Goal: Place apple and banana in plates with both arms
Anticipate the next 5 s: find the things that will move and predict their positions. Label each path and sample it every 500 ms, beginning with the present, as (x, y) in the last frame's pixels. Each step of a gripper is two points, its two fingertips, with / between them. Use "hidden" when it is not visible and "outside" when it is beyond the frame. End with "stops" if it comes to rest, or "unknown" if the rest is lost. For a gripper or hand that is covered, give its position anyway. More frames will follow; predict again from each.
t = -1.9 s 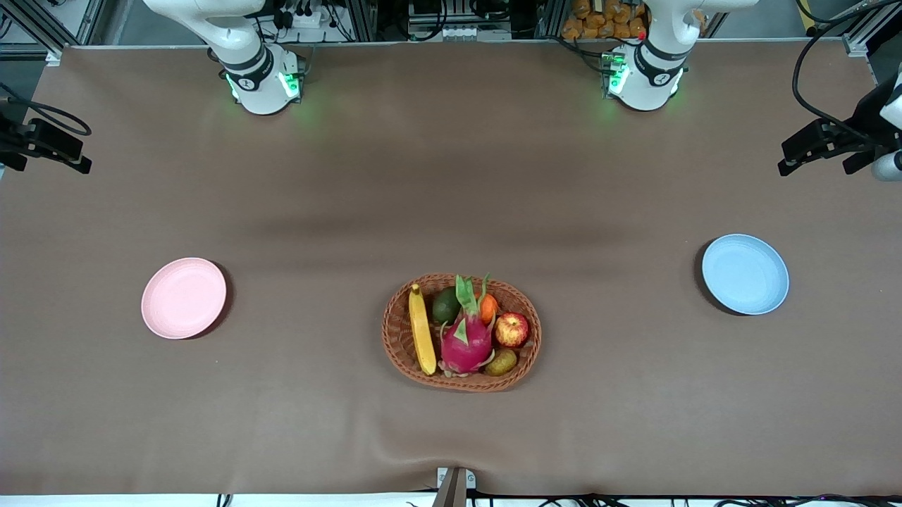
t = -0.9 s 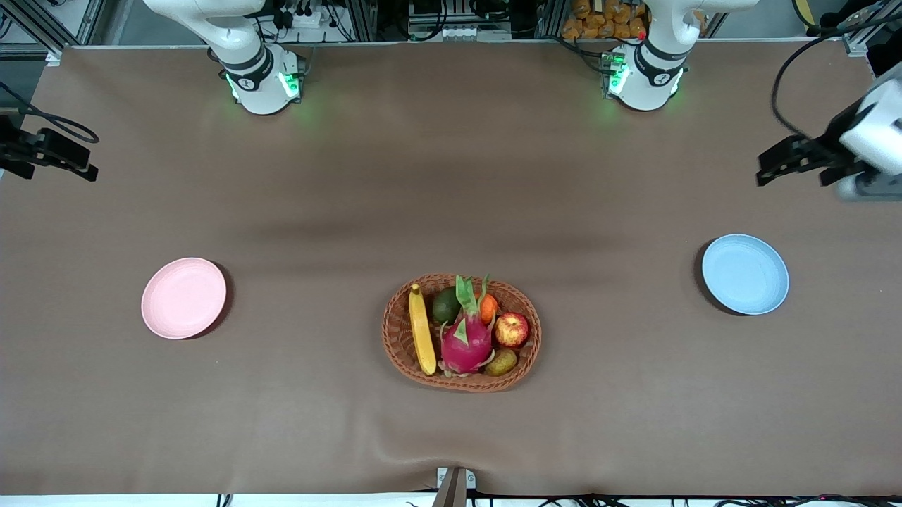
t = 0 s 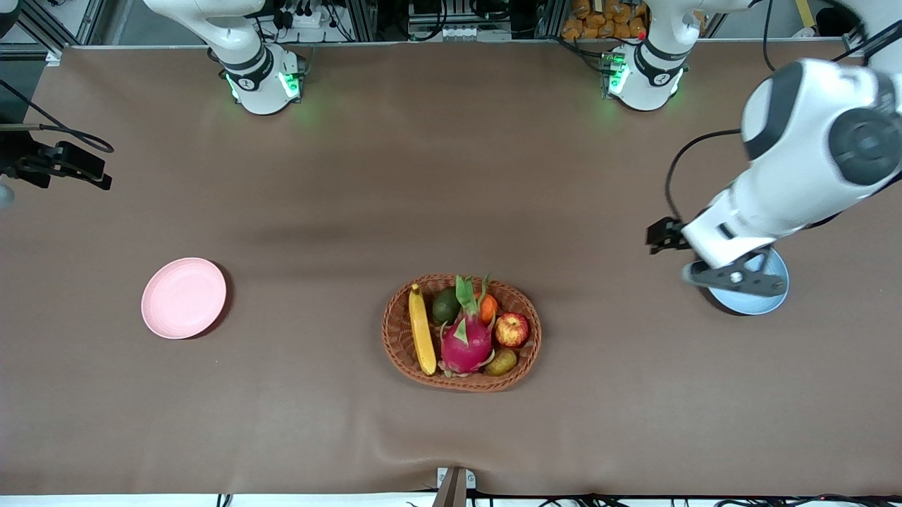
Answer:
red apple: (512, 330) (512, 330) (512, 330) (512, 330) (512, 330) (512, 330) (512, 330) (512, 330) (513, 330) (520, 333) (536, 330)
robot's left gripper: (654, 250)/(705, 259) (607, 280)/(655, 292) (553, 297)/(596, 312) (523, 309)/(562, 327) (505, 307)/(542, 327) (503, 315)/(539, 335) (497, 315)/(532, 337) (493, 315)/(526, 336) (494, 318)/(525, 338) (499, 326)/(526, 344) (520, 318)/(551, 336)
robot's right gripper: (51, 183)/(108, 185) (77, 194)/(131, 193) (99, 205)/(149, 204) (141, 223)/(185, 220) (204, 260)/(242, 256) (247, 274)/(287, 268) (281, 289)/(322, 279) (316, 300)/(357, 287) (325, 310)/(365, 295) (328, 311)/(367, 295) (360, 307)/(399, 288)

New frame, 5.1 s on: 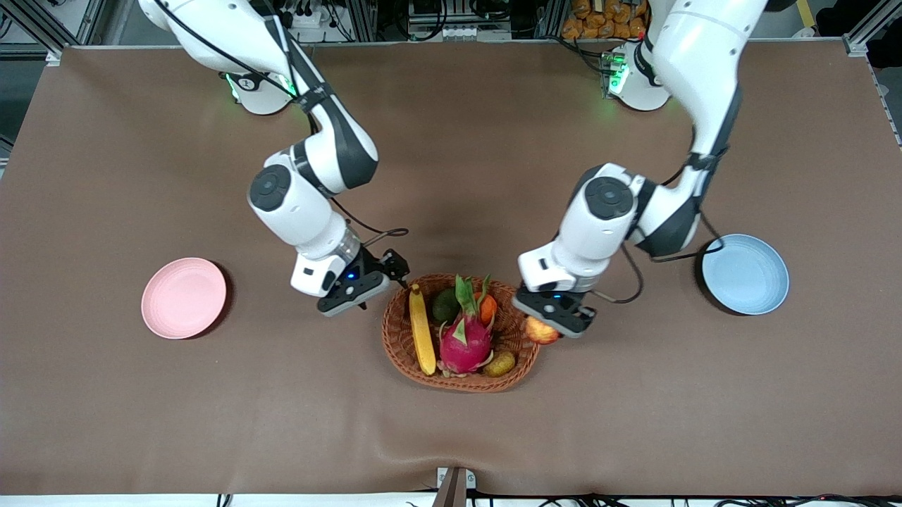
red apple: (541, 328) (604, 310) (668, 287) (727, 269) (750, 256) stops
yellow banana: (421, 330) (421, 330) (421, 330) (421, 330) (422, 330) (423, 331) (420, 337) (394, 348) (333, 359) (272, 346) (212, 317)
robot's left gripper: (528, 316)/(559, 334) (587, 298)/(621, 310) (655, 281)/(685, 289) (714, 266)/(741, 273) (742, 253)/(766, 260) (744, 256)/(768, 264) (742, 259)/(765, 267) (740, 260)/(766, 268) (754, 264)/(785, 274) (784, 274)/(820, 287) (783, 282)/(821, 298)
robot's right gripper: (365, 305)/(403, 286) (380, 302)/(416, 283) (396, 310)/(431, 291) (401, 310)/(428, 295) (407, 306)/(430, 293) (412, 302)/(424, 295) (410, 305)/(422, 299) (385, 316)/(398, 310) (327, 327)/(341, 321) (241, 311)/(254, 305) (163, 276)/(175, 272)

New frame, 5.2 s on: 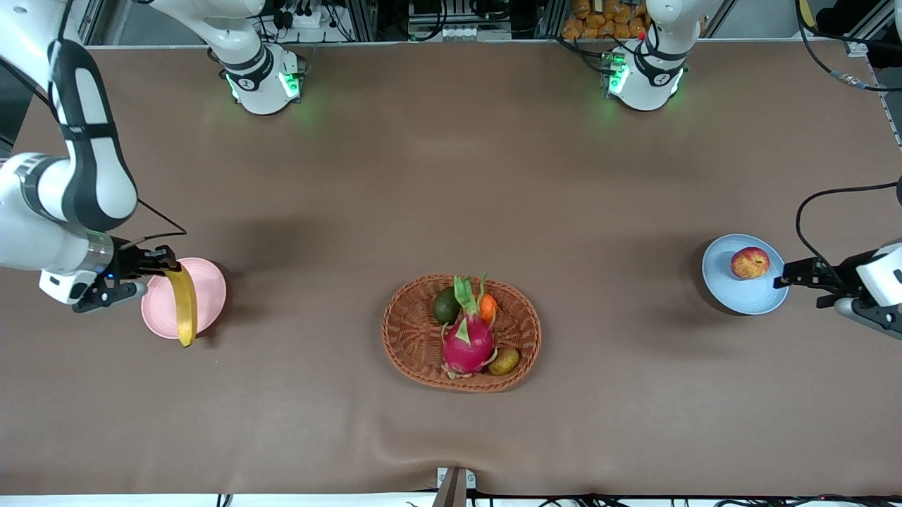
robot's left gripper: (778, 285)/(819, 302) (744, 246)/(793, 259) (780, 189)/(837, 197) (817, 145)/(880, 151) (827, 147)/(892, 148) (799, 171)/(863, 172) (802, 175)/(866, 174) stops
robot's right gripper: (164, 271)/(177, 267) (162, 278)/(181, 271) (107, 274)/(148, 260) (81, 226)/(133, 220) (56, 169)/(110, 173) (39, 167)/(94, 171) stops

